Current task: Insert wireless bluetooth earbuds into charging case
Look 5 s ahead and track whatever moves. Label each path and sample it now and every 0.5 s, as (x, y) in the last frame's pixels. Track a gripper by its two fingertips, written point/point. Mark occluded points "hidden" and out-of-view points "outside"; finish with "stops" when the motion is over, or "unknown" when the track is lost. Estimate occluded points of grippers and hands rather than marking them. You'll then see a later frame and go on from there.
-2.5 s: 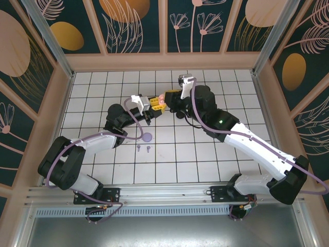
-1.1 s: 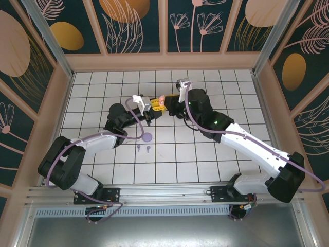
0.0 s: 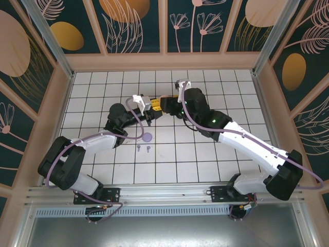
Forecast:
pink charging case: (164, 100) (165, 100) (166, 104) (168, 107) (170, 111) (171, 114) (168, 115) (168, 115) hidden hidden (168, 115)
robot's left gripper: (165, 101)/(166, 104) (165, 102)/(167, 105) (166, 105)/(167, 108) (168, 109)/(170, 112) (170, 103)/(171, 105) (171, 115)/(173, 115) (168, 114)/(171, 113) (161, 111)/(168, 109) (145, 95)/(152, 93) (113, 94)/(122, 90) (98, 95)/(112, 86)
robot's right gripper: (163, 98)/(174, 96) (167, 82)/(179, 81) (166, 91)/(169, 91) (169, 104)/(170, 103) (187, 107)/(194, 108) (187, 113)/(195, 115) (185, 112)/(194, 114) (181, 113)/(191, 115) (165, 124)/(176, 124) (145, 131)/(156, 128) (143, 136)/(154, 131)

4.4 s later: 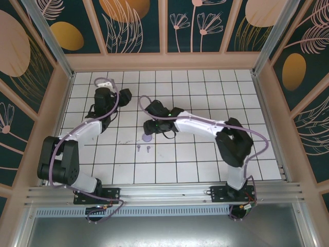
purple charging case: (147, 137) (147, 137) (147, 137) (149, 136) (152, 132) hidden (163, 101) stops
robot's left gripper: (119, 92)/(128, 89) (100, 95)/(113, 87) (97, 96)/(109, 87) (97, 96)/(109, 86) (106, 94)/(118, 86) (135, 101)/(143, 99) (151, 105)/(155, 105) (157, 101)/(161, 102) (160, 100)/(162, 100) stops
robot's right gripper: (148, 129)/(159, 126) (144, 136)/(154, 131) (142, 138)/(153, 134) (144, 137)/(151, 134) (151, 126)/(158, 124) (164, 100)/(171, 103) (160, 95)/(166, 99) (159, 95)/(165, 99) (159, 96)/(164, 100) (159, 95)/(164, 100) (159, 92)/(167, 100)

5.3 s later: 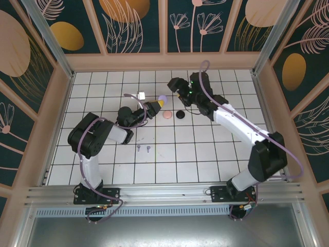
purple charging case: (162, 100) (170, 101) (171, 105) (171, 104) (172, 103) (171, 103) (171, 102) (171, 102) (171, 101) (172, 102) (173, 104)
robot's left gripper: (162, 100)/(163, 100) (169, 101)/(170, 102) (171, 104)/(172, 105) (171, 104)/(172, 105) (171, 102)/(171, 103) (171, 102)/(171, 103) (171, 102)/(172, 103) (171, 102)/(172, 103) (171, 101)/(171, 102) (171, 99)/(172, 102) (169, 93)/(173, 99)
robot's right gripper: (169, 84)/(178, 93) (182, 99)/(192, 101) (176, 103)/(184, 102) (173, 104)/(181, 103) (184, 106)/(191, 107) (180, 106)/(186, 105) (176, 103)/(180, 101) (175, 103)/(178, 102) (175, 102)/(175, 102) (176, 100)/(176, 100) (183, 97)/(183, 97)

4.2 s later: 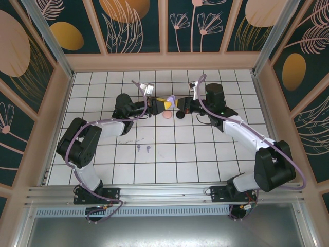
purple charging case: (171, 101) (172, 103) (173, 105) (174, 106) (172, 106) (171, 106) (170, 106) (169, 105) (161, 100) (143, 87) (127, 78)
robot's left gripper: (171, 101)/(171, 102) (169, 100)/(172, 103) (169, 95)/(173, 102) (168, 103)/(171, 110) (169, 107)/(171, 113) (169, 105)/(170, 110) (168, 106)/(169, 111) (169, 108)/(169, 110) (167, 108)/(167, 109) (145, 86)/(147, 87) (125, 77)/(128, 78)
robot's right gripper: (175, 101)/(175, 101) (180, 98)/(180, 98) (183, 98)/(183, 98) (177, 105)/(177, 105) (175, 105)/(175, 105) (175, 105)/(175, 105) (174, 105)/(174, 105) (172, 104)/(172, 104) (172, 103)/(178, 99) (169, 116)/(176, 113) (144, 134)/(152, 133)

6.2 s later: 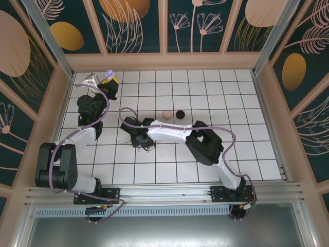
purple charging case: (110, 76) (109, 76) (108, 77) (109, 77) (113, 77) (119, 79) (137, 92) (158, 102) (162, 102) stops
robot's left gripper: (112, 75)/(114, 75) (111, 76)/(113, 76) (110, 77)/(113, 76) (111, 77)/(113, 76) (115, 77)/(117, 77) (120, 77)/(122, 78) (142, 93)/(144, 95) (160, 104)/(162, 106) (165, 103)/(166, 106) stops
robot's right gripper: (137, 143)/(143, 143) (136, 145)/(141, 145) (136, 145)/(141, 145) (137, 146)/(140, 146) (140, 144)/(142, 144) (157, 114)/(159, 114) (177, 90)/(179, 90) (171, 90)/(173, 89) (165, 95)/(167, 94) (161, 101)/(162, 100) (161, 100)/(163, 99)

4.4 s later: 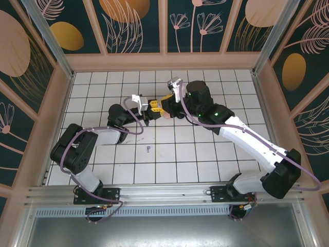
purple charging case: (162, 102) (163, 102) (163, 102) (163, 102) (163, 102) (163, 101) (163, 101) (163, 101) (163, 100) (163, 100) (158, 96)
robot's right gripper: (161, 100)/(162, 99) (161, 100)/(163, 100) (162, 99)/(163, 98) (162, 99)/(163, 98) (160, 103)/(161, 102) (161, 97)/(163, 96) (164, 95)/(166, 95) (163, 97)/(164, 96) (164, 97)/(165, 96) (161, 100)/(162, 99) (158, 96)/(169, 91)

